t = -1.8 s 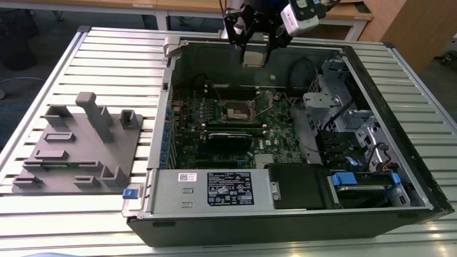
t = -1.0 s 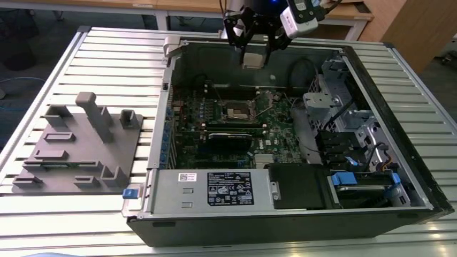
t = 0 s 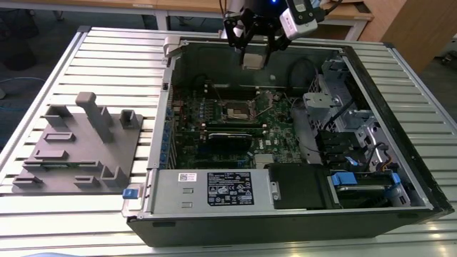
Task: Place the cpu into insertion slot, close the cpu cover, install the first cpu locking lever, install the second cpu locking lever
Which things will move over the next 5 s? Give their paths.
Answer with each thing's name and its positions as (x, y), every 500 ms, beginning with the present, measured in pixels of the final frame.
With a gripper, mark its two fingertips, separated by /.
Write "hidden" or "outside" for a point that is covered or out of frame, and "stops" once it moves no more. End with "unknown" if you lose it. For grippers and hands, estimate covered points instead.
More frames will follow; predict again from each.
silver cpu chip: (253, 61) (253, 62) (253, 63) (253, 63) (252, 65) (252, 67) (251, 68) (251, 69) stops
gripper: (262, 66)/(242, 65) (262, 67)/(242, 66) (262, 68)/(242, 67) (262, 68)/(242, 67) (262, 70)/(242, 69) (261, 71)/(241, 70) (261, 72)/(241, 71) (261, 74)/(241, 73) stops

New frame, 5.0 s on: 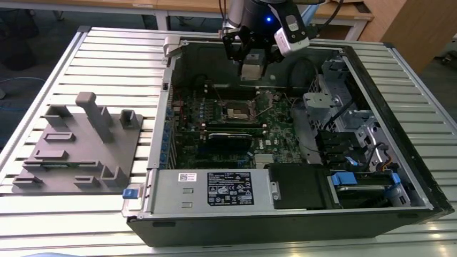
silver cpu chip: (251, 72) (250, 74) (250, 75) (250, 77) (250, 78) (249, 80) (249, 80) stops
gripper: (260, 76)/(241, 75) (260, 78)/(240, 77) (259, 79)/(240, 78) (259, 81)/(240, 80) (259, 82)/(240, 81) (258, 84)/(239, 83) stops

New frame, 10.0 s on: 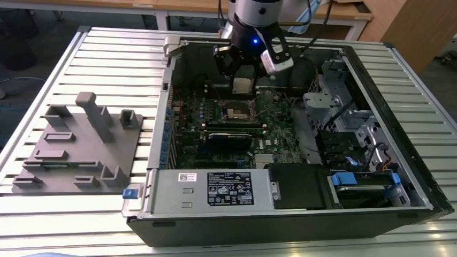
silver cpu chip: (242, 86) (242, 86) (242, 86) (242, 88) (241, 90) (241, 92) (240, 94) (240, 96) (240, 98) stops
gripper: (251, 89)/(233, 88) (251, 89)/(233, 88) (251, 90)/(233, 89) (251, 90)/(233, 89) (250, 93)/(232, 92) (250, 94)/(232, 94) (249, 97)/(231, 96) (249, 99)/(231, 98) (248, 101)/(231, 100) stops

